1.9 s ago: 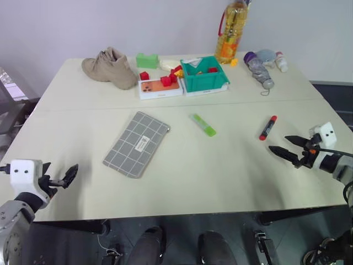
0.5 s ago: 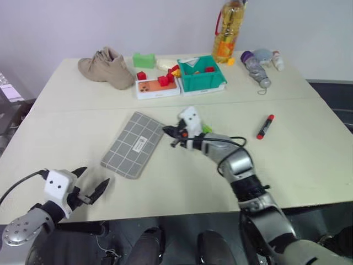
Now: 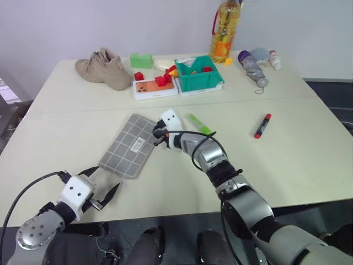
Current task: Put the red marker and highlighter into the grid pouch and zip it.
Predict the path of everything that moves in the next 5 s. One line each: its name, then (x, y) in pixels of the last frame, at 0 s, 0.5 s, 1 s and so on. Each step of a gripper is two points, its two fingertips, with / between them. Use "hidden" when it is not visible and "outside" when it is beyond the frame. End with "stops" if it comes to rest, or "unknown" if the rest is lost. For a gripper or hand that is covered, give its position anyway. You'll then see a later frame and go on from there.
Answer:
gray grid pouch: (131, 146) (131, 147) (129, 143) (141, 133) (160, 130) (162, 131) (167, 130) (165, 126) (160, 122) (156, 118) (157, 114)
green highlighter: (199, 124) (199, 124) (199, 124) (199, 124) (199, 124) (199, 124) hidden hidden hidden (202, 121) (210, 107)
left gripper: (99, 167)/(120, 183) (124, 147)/(132, 170) (133, 151)/(131, 155) (135, 141)/(137, 146) (148, 137)/(151, 141) (150, 139)/(154, 143) (154, 137)/(158, 141) (152, 134)/(156, 138) (148, 131)/(151, 135) (144, 128)/(148, 132) (144, 127)/(147, 130)
right gripper: (152, 132)/(154, 130) (153, 133)/(155, 130) (153, 133)/(155, 130) (169, 115)/(179, 107) (178, 122)/(193, 112) (185, 120)/(191, 116) (171, 137)/(174, 135) (178, 138)/(182, 135) (191, 133)/(196, 129) (203, 129)/(208, 124) (214, 118)/(221, 111)

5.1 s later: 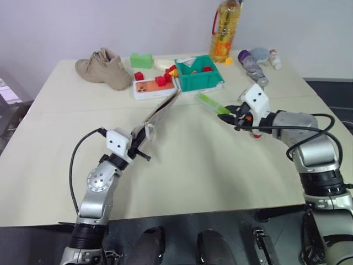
gray grid pouch: (157, 114) (162, 121) (170, 131) (178, 142) (179, 142) (175, 129) (176, 127) (173, 122) (178, 128) (186, 137) (190, 138)
green highlighter: (212, 104) (200, 107) (197, 125) (195, 144) (192, 148) hidden hidden hidden hidden hidden hidden
red and black marker: (263, 126) (264, 126) (264, 126) (264, 126) (265, 127) (267, 127) (261, 124) (223, 114) (214, 124) (201, 141) hidden
left gripper: (145, 126)/(147, 129) (151, 130)/(154, 132) (162, 140)/(162, 145) (173, 150)/(170, 157) (175, 149)/(172, 155) (167, 137)/(167, 143) (167, 135)/(167, 141) (158, 131)/(161, 136) (167, 137)/(167, 143) (177, 147)/(175, 153) (180, 146)/(179, 153)
right gripper: (217, 115)/(224, 108) (206, 119)/(212, 110) (203, 135)/(208, 126) (200, 150)/(203, 142) (203, 155)/(213, 127) (245, 125)/(264, 117) (252, 128)/(263, 124) (228, 121)/(233, 115) (221, 130)/(224, 123) (209, 144)/(210, 137) (199, 150)/(201, 126)

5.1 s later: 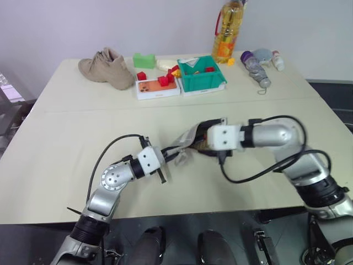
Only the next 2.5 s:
gray grid pouch: (190, 139) (191, 112) (193, 111) (186, 125) (179, 135) (174, 142)
left gripper: (181, 146)/(180, 152) (175, 123)/(178, 126) (181, 122)/(184, 125) (172, 128)/(176, 130) (145, 137)/(157, 147) (128, 144)/(145, 158)
right gripper: (197, 151)/(200, 124) (194, 139)/(204, 120) (183, 122)/(188, 118) (218, 109)/(220, 107) (230, 130)/(238, 120) (229, 147)/(241, 132)

